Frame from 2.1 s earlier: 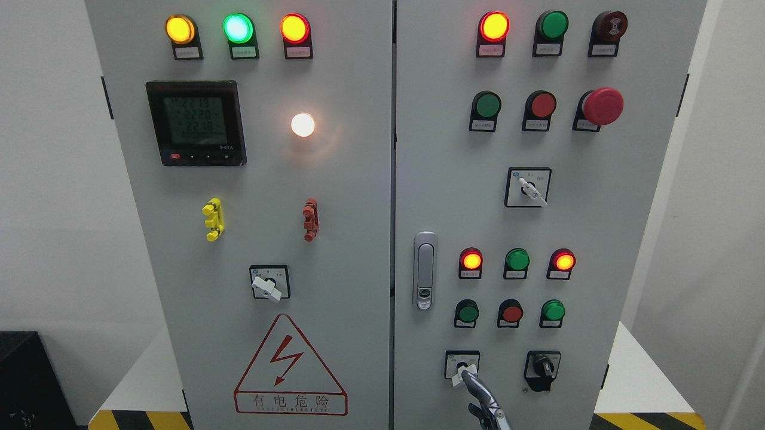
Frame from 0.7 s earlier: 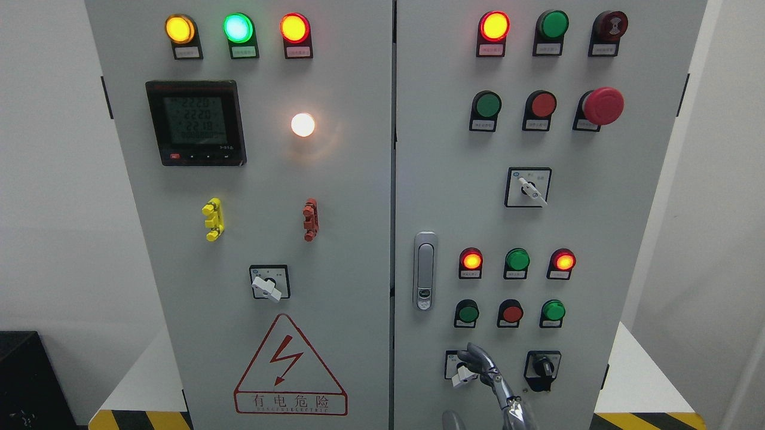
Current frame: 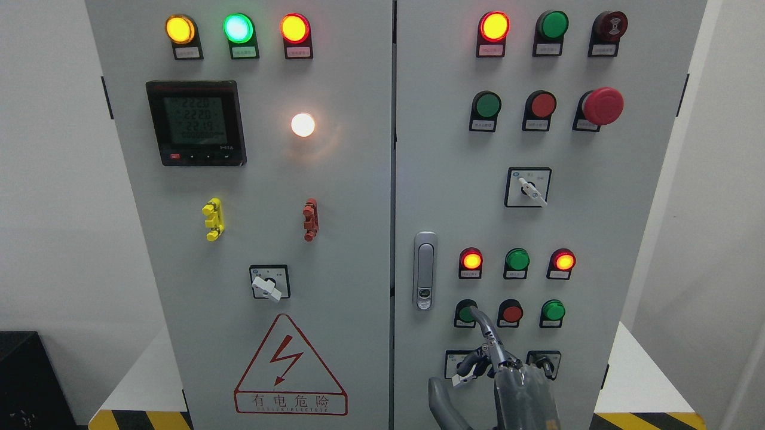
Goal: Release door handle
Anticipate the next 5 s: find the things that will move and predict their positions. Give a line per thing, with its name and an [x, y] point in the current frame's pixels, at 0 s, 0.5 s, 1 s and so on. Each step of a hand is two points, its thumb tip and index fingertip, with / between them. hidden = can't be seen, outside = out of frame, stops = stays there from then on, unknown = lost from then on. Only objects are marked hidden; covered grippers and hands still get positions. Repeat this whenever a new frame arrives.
grey robot hand: [434, 380]/[465, 311] [419, 375]/[451, 302] [409, 373]/[435, 299] [405, 369]/[429, 295] [400, 368]/[422, 295] [402, 363]/[423, 291] [402, 363]/[423, 291] [402, 363]/[423, 291] [402, 367]/[423, 294] [402, 372]/[424, 298] [403, 377]/[424, 302]

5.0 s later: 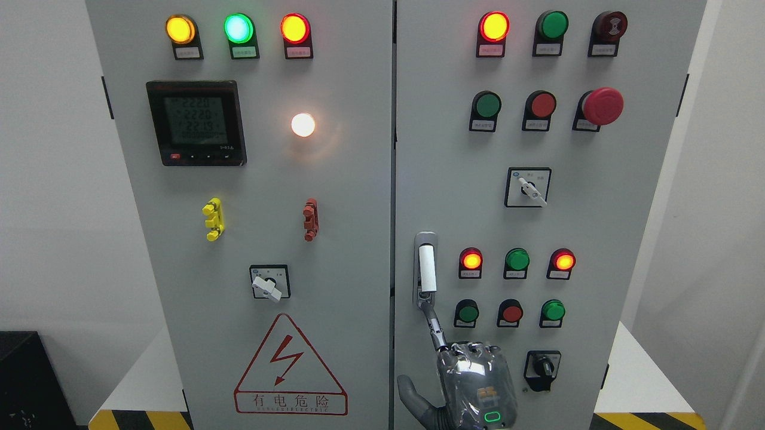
grey robot hand: [403, 377]/[424, 302] [401, 378]/[424, 303] [400, 377]/[424, 308] [406, 367]/[429, 333] [402, 350]/[438, 322] [399, 332]/[445, 309] [401, 309]/[447, 292] [407, 297]/[450, 286] [415, 290]/[455, 284] stops

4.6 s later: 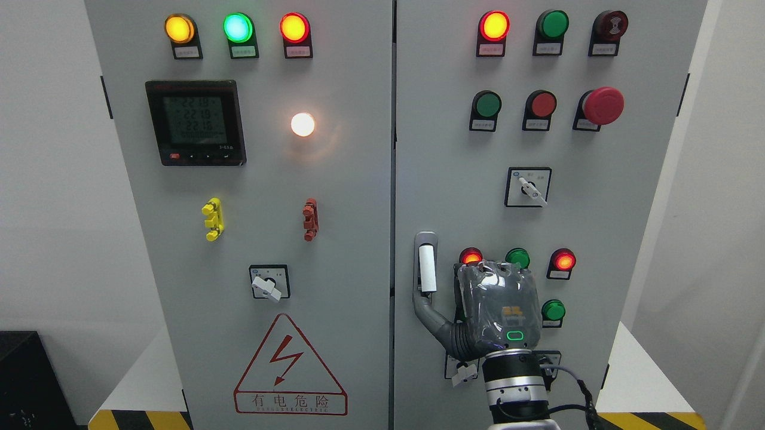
grey robot hand: [417, 287]/[458, 283] [417, 286]/[458, 281] [416, 286]/[458, 279] [420, 285]/[460, 280] [423, 287]/[465, 283] [425, 288]/[468, 284] [427, 287]/[469, 284] [431, 285]/[472, 283] [434, 284]/[474, 281] [439, 282]/[478, 280] [445, 279]/[482, 277]

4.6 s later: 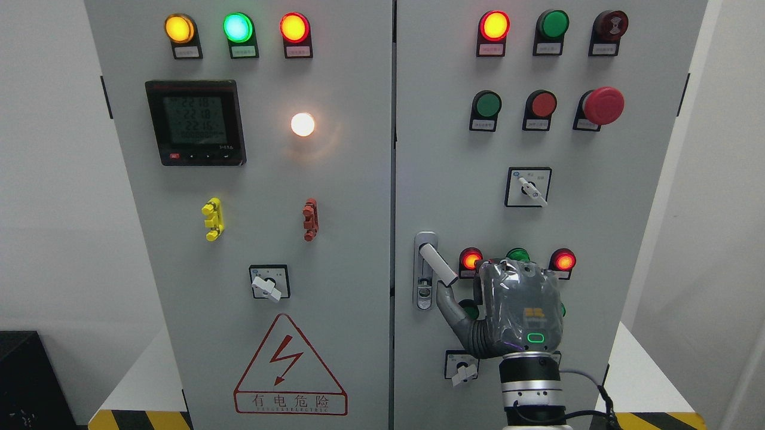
grey robot hand: [441, 281]/[479, 279] [445, 278]/[483, 276] [450, 276]/[486, 273] [454, 274]/[490, 270] [456, 272]/[491, 269] [457, 270]/[492, 268] [459, 272]/[493, 272] [460, 297]/[491, 299] [470, 336]/[494, 318] [501, 357]/[524, 307] [533, 356]/[570, 286]

